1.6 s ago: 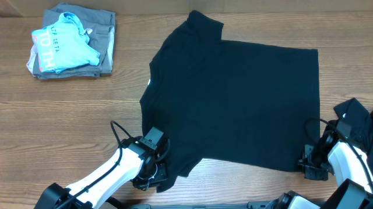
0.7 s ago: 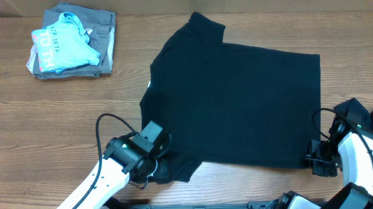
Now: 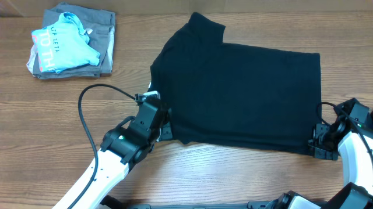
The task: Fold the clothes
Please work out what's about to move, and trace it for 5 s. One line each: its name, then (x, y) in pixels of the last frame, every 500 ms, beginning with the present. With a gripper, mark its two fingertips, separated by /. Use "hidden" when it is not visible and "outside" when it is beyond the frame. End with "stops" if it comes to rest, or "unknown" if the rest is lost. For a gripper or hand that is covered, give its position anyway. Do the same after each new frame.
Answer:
black T-shirt: (233, 93) (233, 88) (234, 85) stops
robot's left gripper: (161, 119)/(162, 119) (165, 100)/(165, 100) (156, 83)/(156, 83) (158, 86)/(159, 86) (151, 92)/(167, 90) (169, 93)/(182, 92) (187, 117)/(197, 114) (187, 115)/(196, 110) (187, 111)/(195, 106) (187, 111)/(195, 107) (191, 108)/(191, 108)
robot's right gripper: (313, 144)/(313, 144) (311, 128)/(311, 128) (311, 122)/(311, 122) (310, 103)/(310, 105) (309, 91)/(311, 117) (285, 74)/(294, 100) (257, 79)/(271, 101) stops

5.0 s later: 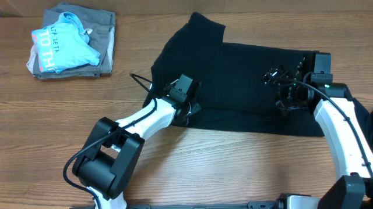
robot's left gripper: (191, 108)/(191, 108) (199, 95)/(199, 95) (192, 83)/(194, 82) (176, 89)/(202, 85) (167, 100)/(186, 93) (167, 102)/(185, 98) (164, 93)/(181, 97) (168, 94)/(183, 102) (167, 94)/(182, 102) (171, 94)/(173, 95) (173, 78)/(173, 78)

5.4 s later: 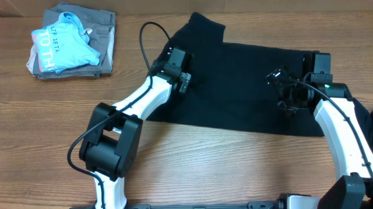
black T-shirt: (232, 84) (232, 84) (232, 84) (231, 84) (223, 87) (218, 90) (215, 93) stops
robot's left gripper: (155, 69)/(177, 77) (156, 84)/(172, 87) (182, 99)/(182, 99) (174, 104)/(174, 104) (158, 108)/(158, 108) (142, 122)/(143, 122) (139, 131)/(139, 131) (132, 113)/(132, 113) (146, 117)/(146, 117) (149, 116)/(150, 116) (150, 120)/(150, 120)
robot's right gripper: (265, 79)/(279, 102) (273, 83)/(286, 108) (278, 112)/(279, 114) (298, 128)/(299, 131) (300, 135)/(300, 135) (299, 142)/(299, 142) (306, 147)/(306, 147) (313, 123)/(314, 124) (289, 124)/(289, 124) (284, 129)/(284, 129) (280, 132)/(280, 132)

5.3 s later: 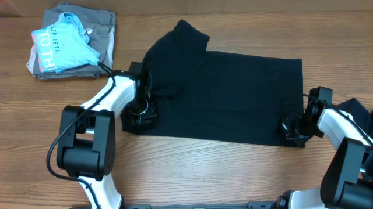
black T-shirt: (213, 95) (215, 102) (215, 115) (214, 118) stops
robot's left gripper: (150, 125)/(150, 125) (150, 135)/(151, 135) (151, 163)/(151, 163) (146, 161)/(146, 161) (142, 101)/(169, 94) (170, 42)/(197, 39) (187, 51)/(210, 53) (192, 53)/(213, 56) (188, 60)/(208, 62) (185, 60)/(203, 61) (186, 60)/(199, 61)
robot's right gripper: (280, 133)/(280, 133) (281, 141)/(281, 141) (290, 153)/(290, 153) (298, 153)/(298, 153) (310, 78)/(326, 102) (289, 61)/(304, 79) (284, 67)/(301, 86) (280, 71)/(298, 89) stops

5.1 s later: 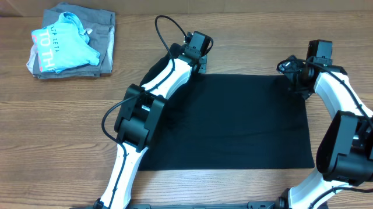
black T-shirt: (214, 118) (214, 118) (214, 118) (214, 118) (214, 118) (214, 118) (214, 118) (214, 118) (214, 124) (214, 129) (213, 135)
robot's left gripper: (187, 60)/(198, 61) (187, 61)/(198, 61) (187, 61)/(198, 62) (187, 61)/(199, 62) (187, 61)/(198, 62) (188, 61)/(192, 61) (187, 63)/(187, 63) (183, 64)/(183, 64) (170, 84)/(171, 84) (163, 94)/(163, 94) (156, 107)/(156, 107)
robot's right gripper: (282, 69)/(299, 87) (292, 60)/(315, 73) (286, 70)/(310, 80) (287, 73)/(307, 81) (292, 76)/(302, 80) (298, 78)/(301, 80) (303, 81)/(303, 81) (305, 82)/(305, 82) (304, 94)/(304, 94) (309, 93)/(309, 93) (308, 109)/(308, 109)

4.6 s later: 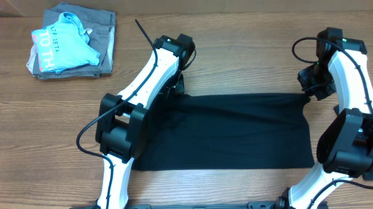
black T-shirt: (214, 130) (213, 136) (211, 139) stops
robot's left gripper: (162, 97)/(162, 97) (155, 107)/(156, 107) (148, 111)/(151, 111) (143, 113)/(164, 116) (146, 102)/(169, 104) (146, 102)/(168, 104) (147, 101)/(166, 103) (151, 106)/(165, 107) (152, 109)/(152, 109) (145, 114)/(145, 114) (139, 124)/(141, 124)
robot's right gripper: (309, 96)/(309, 96) (307, 109)/(308, 110) (309, 118)/(311, 120) (297, 107)/(306, 116) (280, 101)/(295, 112) (274, 114)/(283, 120) (278, 116)/(279, 117) (278, 116)/(278, 116) (279, 116)/(279, 116) (289, 119)/(289, 120) (298, 123)/(298, 123)

